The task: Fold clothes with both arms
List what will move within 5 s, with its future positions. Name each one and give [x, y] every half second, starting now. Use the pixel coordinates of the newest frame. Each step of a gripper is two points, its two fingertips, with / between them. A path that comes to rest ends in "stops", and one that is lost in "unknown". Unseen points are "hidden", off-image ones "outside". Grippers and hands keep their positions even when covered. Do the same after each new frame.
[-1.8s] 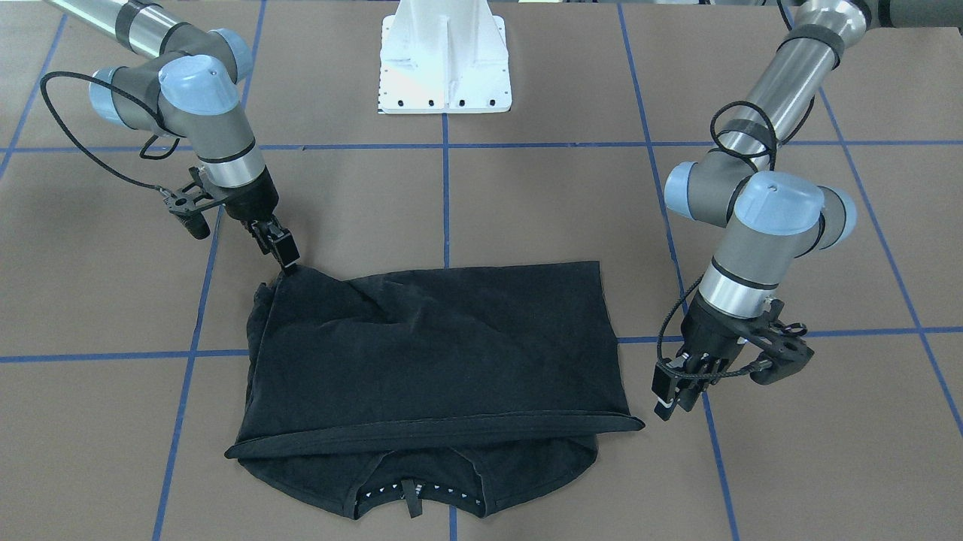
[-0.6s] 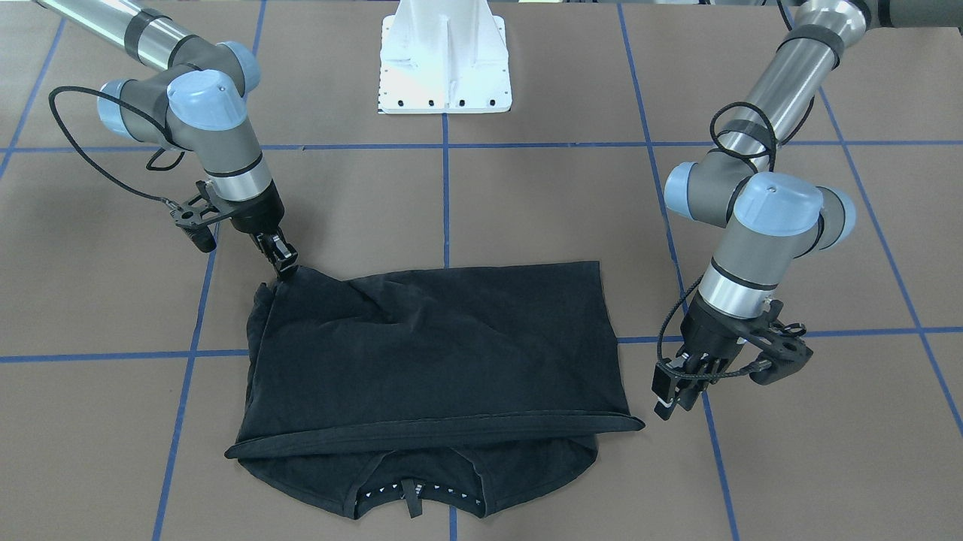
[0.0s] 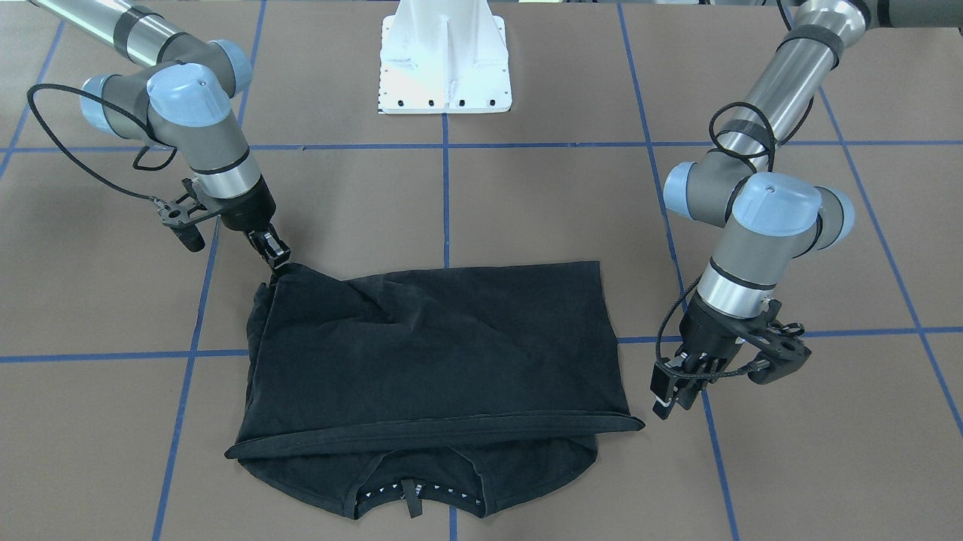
black T-shirt: [430, 382] [406, 334] [382, 286] [363, 246] [363, 238] [363, 229] [363, 227] [363, 227] [363, 227] [387, 257] [427, 306]
robot's left gripper: [680, 409]/[659, 417] [678, 408]/[657, 417] [672, 405]/[650, 413] [657, 396]/[635, 403] [620, 332]/[597, 334] [566, 257]/[542, 259] [548, 238]/[525, 243] [543, 235]/[523, 240] [538, 238]/[533, 239] [551, 276]/[550, 277] [574, 397]/[573, 397]
robot's right gripper: [281, 275]/[281, 275] [255, 232]/[255, 232] [273, 145]/[272, 145] [312, 66]/[311, 65] [322, 60]/[297, 47] [314, 121]/[282, 99] [310, 195]/[281, 171] [318, 207]/[288, 181] [320, 206]/[290, 180] [317, 207]/[287, 181] [310, 212]/[281, 185]

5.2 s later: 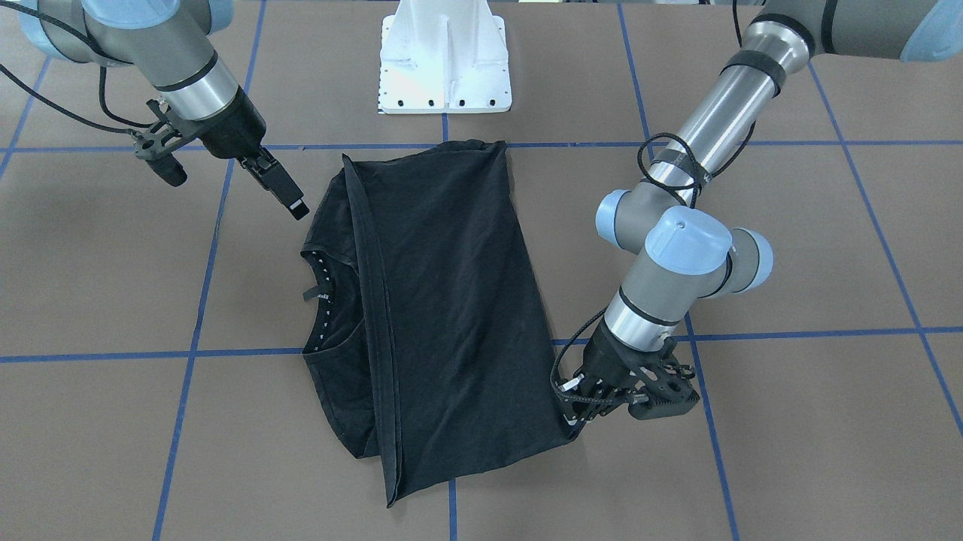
black T-shirt: [433, 320] [437, 327] [441, 334] [444, 340] [444, 340] [444, 340] [444, 340] [442, 337] [435, 329] [429, 320] [427, 319]
robot's left gripper: [568, 429]/[567, 429] [559, 478]/[556, 479] [599, 444]/[558, 443] [630, 401]/[592, 398] [664, 335]/[627, 332] [672, 323]/[635, 321] stops
robot's right gripper: [304, 216]/[276, 189] [310, 225]/[282, 199] [360, 215]/[326, 194] [390, 169]/[345, 173] [387, 173]/[363, 185] [381, 185]/[371, 190] [383, 184]/[375, 188] [384, 182]/[371, 189] [366, 184]/[366, 184] [342, 171]/[342, 171] [341, 170]/[340, 170]

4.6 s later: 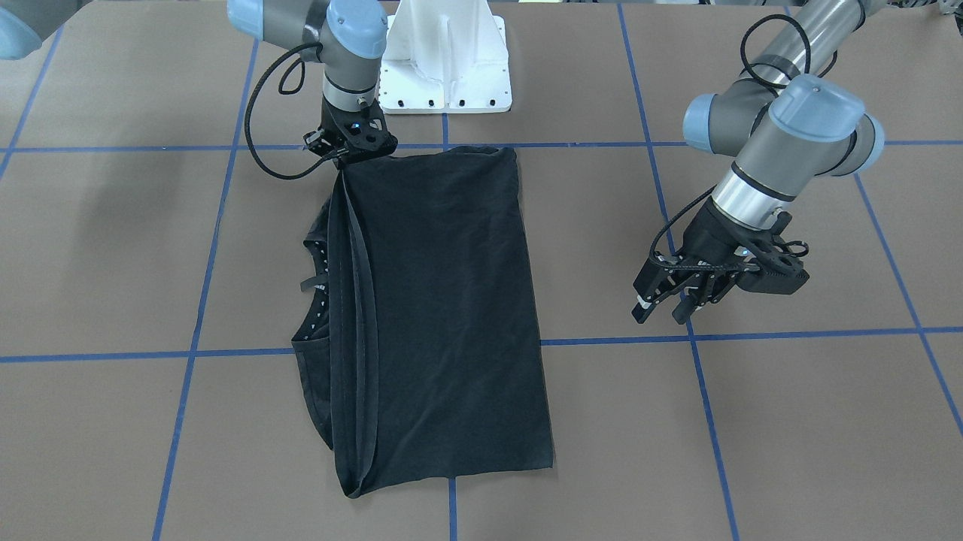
robot's right gripper: [340, 168]/[340, 168] [344, 172]/[339, 173] [370, 176]/[335, 173] [368, 189]/[339, 173] [367, 189]/[340, 172] [366, 190]/[338, 171] [363, 190]/[335, 171] [361, 189]/[334, 171] [358, 188]/[335, 173] [350, 182]/[347, 181] [354, 180]/[352, 178]

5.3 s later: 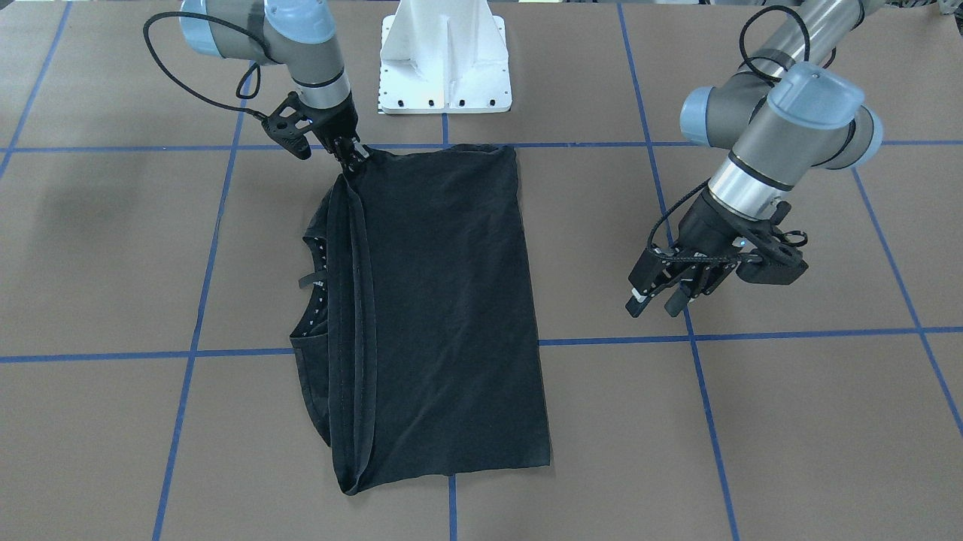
black T-shirt: [427, 319] [425, 314] [423, 310] [423, 310] [423, 310] [423, 310] [422, 308] [419, 294] [416, 281] [414, 276] [415, 288]
robot's left gripper: [666, 315]/[630, 315] [610, 256]/[584, 260] [553, 193]/[533, 199] [538, 165]/[517, 171] [530, 156]/[508, 162] [521, 153]/[502, 158] [515, 153]/[502, 156] [503, 147]/[503, 147] [499, 128]/[498, 129] [498, 81]/[497, 81] [504, 132]/[503, 132]
robot's right gripper: [354, 177]/[351, 175] [351, 168]/[349, 166] [349, 165]/[346, 163] [349, 166]/[346, 164] [348, 166]/[346, 165] [348, 167]/[346, 165] [347, 167]/[345, 166] [347, 167]/[345, 166] [345, 162]/[342, 160] [336, 125]/[334, 124] [321, 170]/[320, 168]

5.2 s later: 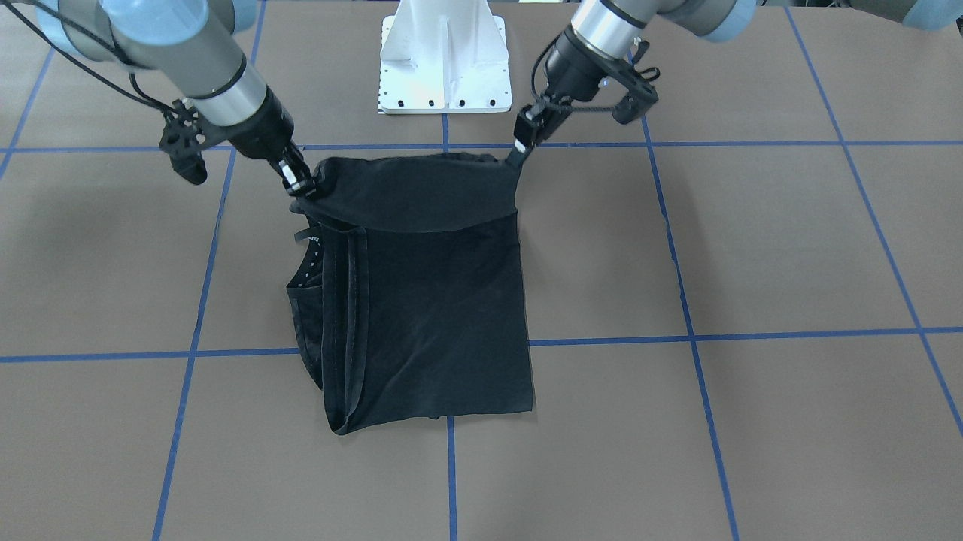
black T-shirt: [415, 292] [417, 312] [418, 326] [420, 340] stops
robot's left gripper: [512, 168]/[511, 168] [535, 274]/[535, 274] [546, 354]/[546, 354] [596, 432]/[574, 451] [622, 411]/[588, 436] [704, 351]/[655, 347] [901, 328]/[834, 307] outside outside outside outside
robot's right gripper: [319, 199]/[317, 196] [322, 284]/[321, 281] [326, 359]/[325, 355] [318, 442]/[298, 403] [315, 450]/[282, 398] [216, 421]/[169, 388] outside outside outside outside outside

